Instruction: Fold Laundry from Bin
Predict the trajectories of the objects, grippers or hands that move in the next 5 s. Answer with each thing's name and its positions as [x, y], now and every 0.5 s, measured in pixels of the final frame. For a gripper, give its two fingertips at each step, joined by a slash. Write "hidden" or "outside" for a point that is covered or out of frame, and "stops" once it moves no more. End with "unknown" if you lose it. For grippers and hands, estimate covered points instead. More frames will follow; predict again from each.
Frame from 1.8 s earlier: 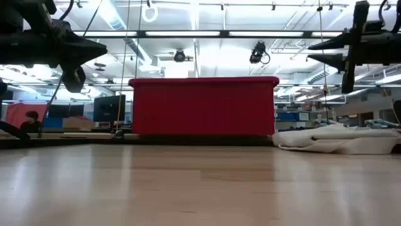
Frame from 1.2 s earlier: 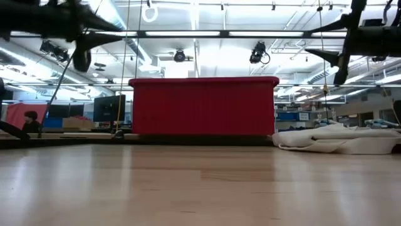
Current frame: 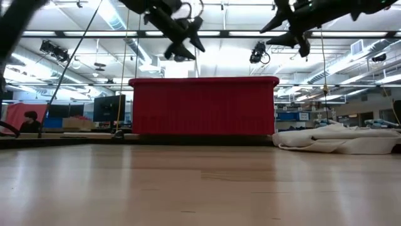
folded cream garment: [338, 139] [338, 139] [338, 139] [338, 139] [338, 139] [338, 139] [338, 139] [341, 139] [344, 140] [347, 140] [348, 140]
robot's left gripper: [198, 60]/[207, 52] [213, 78]/[220, 72] [182, 67]/[190, 60] [144, 77]/[157, 67] [141, 87]/[155, 77] [134, 91]/[149, 84] [141, 97]/[152, 90] [141, 97]/[145, 95] [136, 86]/[141, 85] [130, 89]/[137, 87] [120, 79]/[128, 77]
robot's right gripper: [260, 35]/[266, 45] [261, 48]/[267, 58] [267, 58]/[275, 64] [269, 74]/[282, 84] [266, 80]/[279, 90] [266, 80]/[279, 90] [265, 84]/[273, 91] [266, 87]/[270, 90] [276, 83]/[281, 86] [288, 83]/[293, 86] [282, 78]/[293, 85]

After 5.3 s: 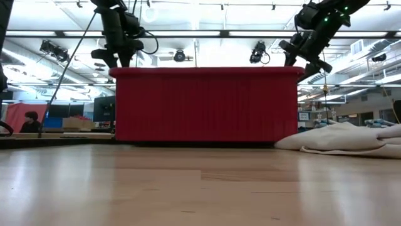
dark gray pants: hidden hidden hidden hidden hidden hidden hidden hidden [231, 65] [231, 64] [229, 56]
robot's left gripper: [118, 77]/[127, 75] [161, 47]/[166, 41] [189, 51]/[193, 44] [187, 56]/[192, 51] [186, 59]/[191, 53] [190, 66]/[193, 61] [200, 62]/[203, 57] [217, 49]/[219, 46] [230, 14]/[240, 11] [230, 18]/[237, 17] [218, 16]/[219, 16]
robot's right gripper: [280, 75]/[294, 81] [260, 45]/[269, 55] [238, 59]/[246, 68] [239, 75]/[248, 80] [235, 87]/[243, 95] [236, 90]/[244, 96] [238, 91]/[238, 92] [239, 46]/[239, 46] [240, 9]/[240, 9] [234, 1]/[234, 2] [237, 13]/[240, 19]

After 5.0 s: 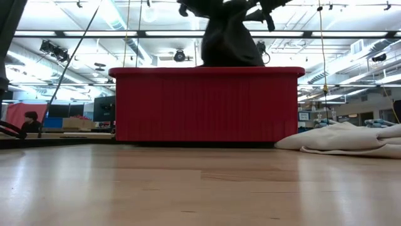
dark gray pants: [229, 56] [208, 40] [206, 36] [204, 32] [198, 32] [173, 51] [148, 70] [128, 85] [127, 89] [125, 92] [124, 94]
blue plaid garment: hidden hidden hidden hidden [193, 65] [214, 83] [235, 100] [251, 114] [247, 111] [243, 108] [238, 101]
robot's left gripper: [218, 16]/[219, 16] outside outside outside outside outside outside [163, 34]/[163, 32] [164, 81]/[165, 77] [156, 88]/[166, 72] [141, 86]/[159, 59]
robot's right gripper: [237, 13]/[240, 19] [239, 15]/[243, 21] [239, 12]/[242, 18] [238, 3]/[239, 10] outside outside outside outside/[279, 3] [295, 60]/[296, 61] [271, 96]/[273, 99] [251, 98]/[260, 114]

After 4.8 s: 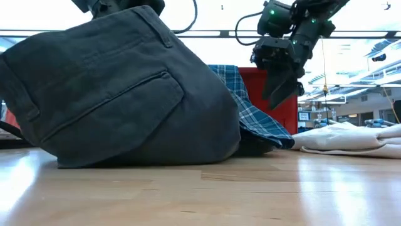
blue plaid garment: [240, 107] [236, 93] [231, 79] [225, 64] [212, 45] [206, 39] [190, 49] hidden hidden hidden hidden
robot's left gripper: [139, 89]/[155, 64] [141, 82]/[161, 57] [158, 71]/[176, 43] [198, 5]/outside [209, 16]/outside [206, 22]/[207, 20] [185, 36]/[185, 36] [172, 59]/[172, 59] [178, 68]/[178, 68] [155, 68]/[163, 65] [158, 17]/[158, 9]
robot's right gripper: [262, 98]/[269, 109] [250, 107]/[256, 117] [250, 105]/[250, 106] [226, 28]/[226, 28] outside outside [232, 16]/[231, 24] [249, 20]/[251, 25] [256, 33]/[259, 38] [259, 43]/[262, 48] [256, 21]/[257, 26]

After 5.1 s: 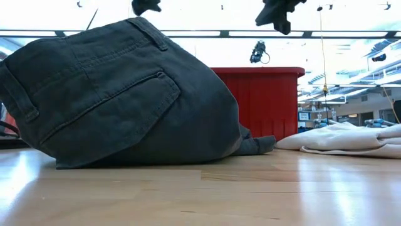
robot's left gripper: [162, 11]/[160, 2] [156, 66]/[156, 66] [155, 86]/[155, 85] [164, 82]/[164, 82] [167, 87]/[167, 87] [159, 79]/[161, 78] [137, 52]/[138, 46] [116, 19]/[114, 6] outside outside outside
robot's right gripper: [256, 19]/[256, 22] [272, 55]/[272, 55] [276, 82]/[276, 82] [270, 82]/[270, 82] [261, 94]/[261, 94] [257, 88]/[259, 89] [254, 65]/[259, 69] [248, 39]/[251, 47] outside/[232, 4] outside outside

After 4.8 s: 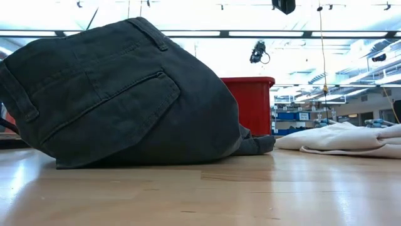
dark gray pants: [123, 99] [124, 100] [124, 102] [125, 104] stops
robot's left gripper: outside outside [108, 36]/[89, 10] [89, 66]/[66, 49] [87, 77]/[62, 63] [119, 46]/[108, 32] [74, 40]/[56, 25] [75, 82]/[61, 79] [76, 63]/[55, 57] [83, 100]/[60, 103] [92, 81]/[91, 81]
robot's right gripper: outside outside outside outside outside outside outside/[234, 11] outside/[217, 7] outside outside/[218, 3] outside/[218, 2]

